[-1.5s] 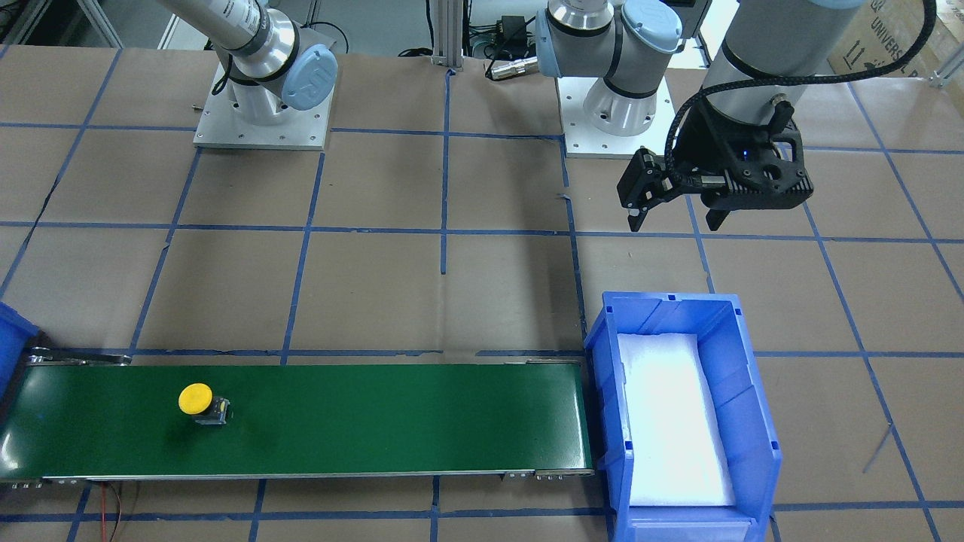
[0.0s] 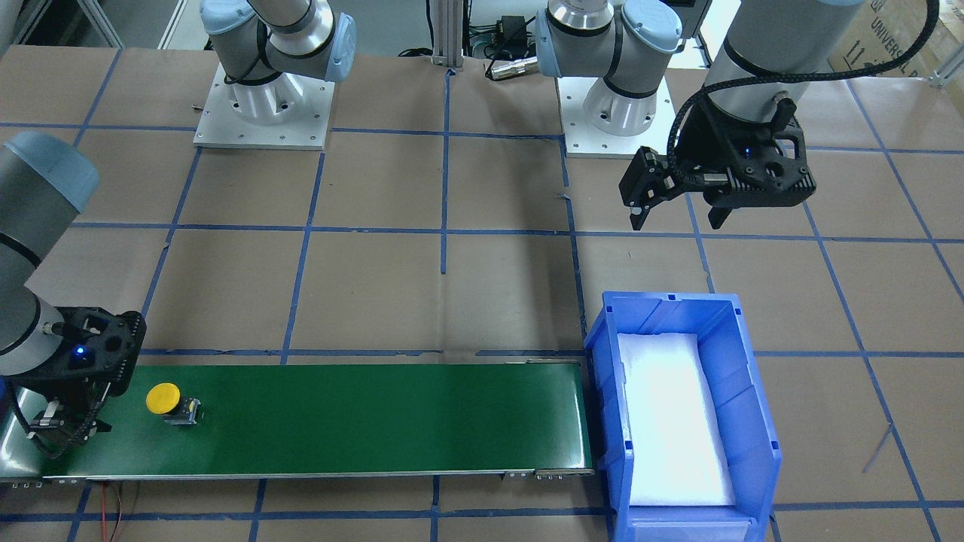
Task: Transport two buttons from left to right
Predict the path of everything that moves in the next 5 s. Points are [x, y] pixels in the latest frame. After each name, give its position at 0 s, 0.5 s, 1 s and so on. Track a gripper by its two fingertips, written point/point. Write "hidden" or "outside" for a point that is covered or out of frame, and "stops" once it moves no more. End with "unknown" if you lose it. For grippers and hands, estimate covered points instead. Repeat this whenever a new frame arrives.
yellow push button: [172, 403] [164, 404] [156, 405] [146, 406] [135, 407] hidden hidden hidden hidden hidden hidden
robot's right gripper: [125, 358]/[102, 423] [137, 363]/[119, 428] [146, 367]/[129, 431] [150, 371]/[134, 433] [127, 389]/[117, 420] [107, 397]/[98, 421] outside outside outside outside outside

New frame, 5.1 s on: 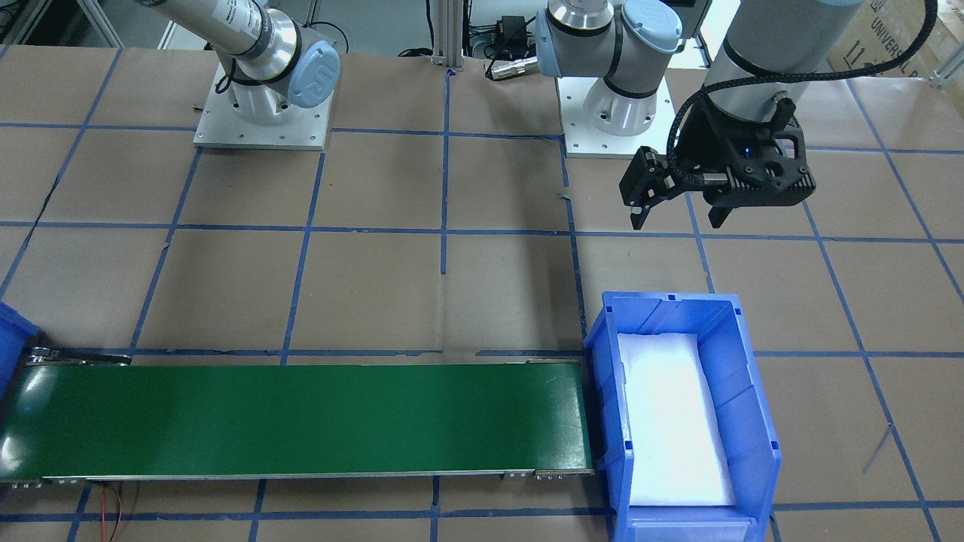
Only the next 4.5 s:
robot's right gripper: outside outside outside outside [142, 197]/[50, 227] [251, 216]/[167, 220] [274, 221]/[193, 219] stops

